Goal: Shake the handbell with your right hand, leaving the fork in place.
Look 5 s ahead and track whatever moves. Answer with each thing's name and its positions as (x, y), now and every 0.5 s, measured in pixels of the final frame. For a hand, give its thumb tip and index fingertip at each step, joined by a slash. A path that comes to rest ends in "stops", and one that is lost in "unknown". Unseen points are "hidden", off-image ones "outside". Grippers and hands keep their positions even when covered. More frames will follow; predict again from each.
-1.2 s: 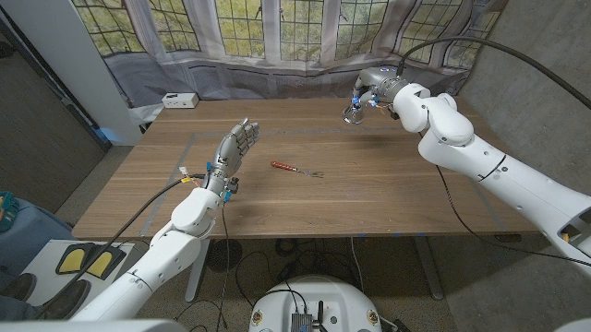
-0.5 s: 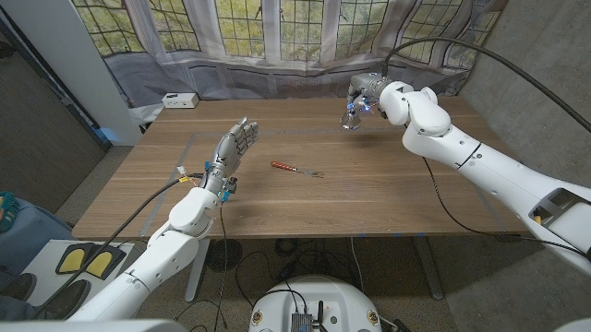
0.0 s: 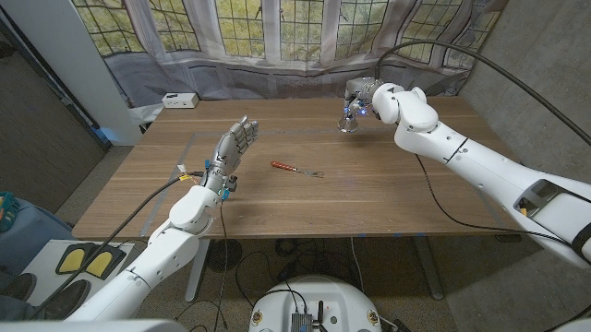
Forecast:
silver handbell with black handle: (349, 118) (349, 125) (350, 130) (351, 133) stops
right robot hand: (351, 109)/(346, 109) (350, 114)/(345, 115) (351, 120)/(346, 121) (352, 123)/(347, 125) (352, 124)/(347, 126) (352, 126)/(347, 127) (352, 127)/(347, 128) (350, 127)/(347, 127) (346, 129)/(346, 121) (342, 128)/(346, 113) (342, 122)/(349, 104)

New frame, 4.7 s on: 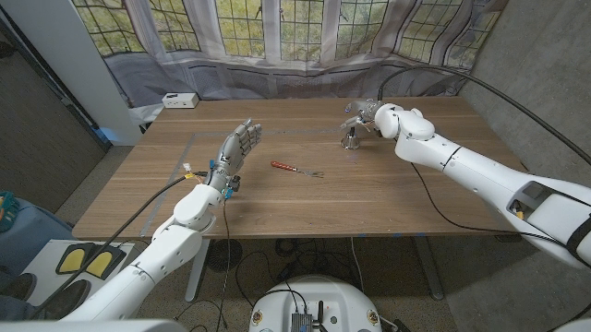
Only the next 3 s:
left robot hand: (250, 119)/(260, 125) (250, 119)/(260, 125) (249, 117)/(257, 122) (248, 113)/(254, 118) (246, 109)/(251, 113) (244, 105)/(248, 110) (241, 107)/(246, 111)
right robot hand: (341, 126)/(346, 110) (344, 120)/(351, 101) (347, 112)/(358, 91) (355, 103)/(369, 85) (367, 97)/(381, 84) (380, 91)/(389, 89) (393, 92)/(387, 99)

